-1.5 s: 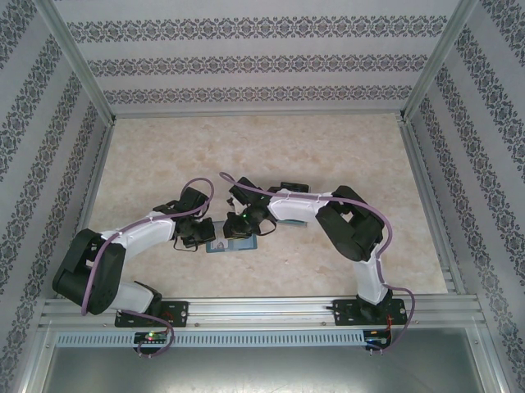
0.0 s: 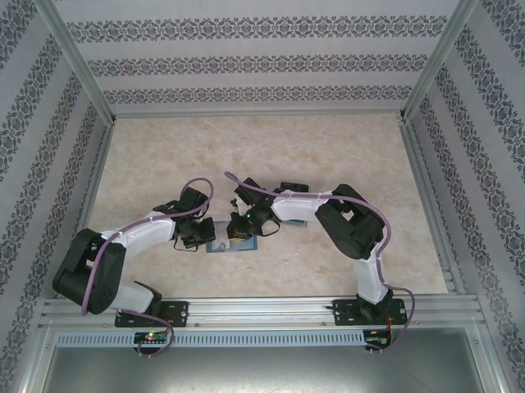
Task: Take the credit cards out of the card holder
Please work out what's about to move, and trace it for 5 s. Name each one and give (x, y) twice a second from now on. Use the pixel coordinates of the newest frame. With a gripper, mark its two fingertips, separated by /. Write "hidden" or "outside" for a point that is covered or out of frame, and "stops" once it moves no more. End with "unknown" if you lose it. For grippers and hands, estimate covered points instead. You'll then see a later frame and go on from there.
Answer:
white patterned credit card: (223, 235) (231, 234) (243, 223) (263, 198) (285, 200) (291, 203) (291, 202) (292, 201) stops
robot's left gripper: (209, 230)/(210, 230) (210, 230)/(210, 230) (209, 230)/(210, 230) (194, 212)/(216, 204) (188, 207)/(215, 199) (188, 208)/(216, 199) (188, 208)/(215, 199) (188, 208)/(215, 199) (188, 208)/(215, 199) (179, 202)/(207, 192) (148, 186)/(179, 178)
robot's right gripper: (230, 240)/(230, 240) (239, 238)/(239, 238) (249, 229)/(250, 229) (265, 202)/(265, 201) (292, 195)/(292, 194) (294, 199)/(294, 199) (297, 199)/(297, 198) (296, 201)/(296, 201) (301, 193)/(304, 188) (308, 177)/(325, 168) (341, 188)/(371, 191)

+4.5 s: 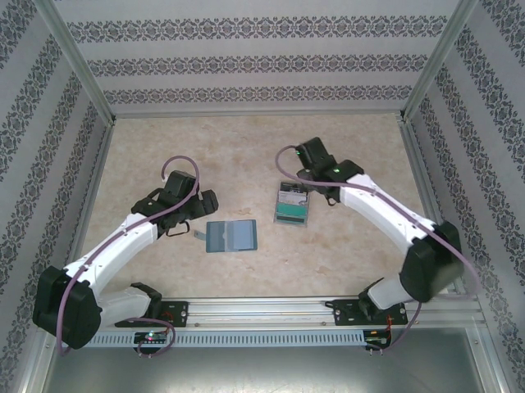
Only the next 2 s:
robot's left gripper: (179, 202)/(207, 193) (148, 186)/(180, 178) (134, 187)/(163, 179) (144, 181)/(172, 176) (150, 180)/(178, 177)
robot's right gripper: (308, 177)/(325, 168) (341, 188)/(371, 190) (352, 182)/(381, 188) (350, 176)/(379, 181) (341, 179)/(369, 180)

